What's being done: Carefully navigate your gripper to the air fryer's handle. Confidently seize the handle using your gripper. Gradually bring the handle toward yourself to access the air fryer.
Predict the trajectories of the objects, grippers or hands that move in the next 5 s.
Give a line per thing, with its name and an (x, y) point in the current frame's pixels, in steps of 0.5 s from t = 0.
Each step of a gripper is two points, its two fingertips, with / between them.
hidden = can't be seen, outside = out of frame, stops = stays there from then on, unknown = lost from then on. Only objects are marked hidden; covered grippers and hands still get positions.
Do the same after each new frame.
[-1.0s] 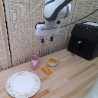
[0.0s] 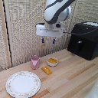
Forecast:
gripper: (53, 43)/(44, 42) (55, 43)/(47, 42) (58, 43)/(50, 41) (60, 43)/(54, 41) (64, 44)/(57, 42) (66, 43)/(60, 41) (71, 44)/(64, 42) (76, 44)/(70, 42) (79, 46)/(73, 43) (80, 46)/(74, 43) (82, 46)/(76, 43)

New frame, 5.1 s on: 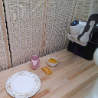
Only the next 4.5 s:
black air fryer drawer with handle: (81, 47) (81, 47) (81, 47) (81, 47) (81, 47) (81, 47) (80, 48) (78, 49) (77, 50) (76, 50)
gripper: (82, 46)/(76, 43) (81, 47)/(77, 45) (81, 47)/(78, 46) (81, 47)/(78, 46) (81, 47)/(78, 46) (79, 48)/(76, 47) (76, 49)/(73, 48) (75, 51)/(72, 50) (73, 52)/(70, 51) (71, 53)/(68, 51)

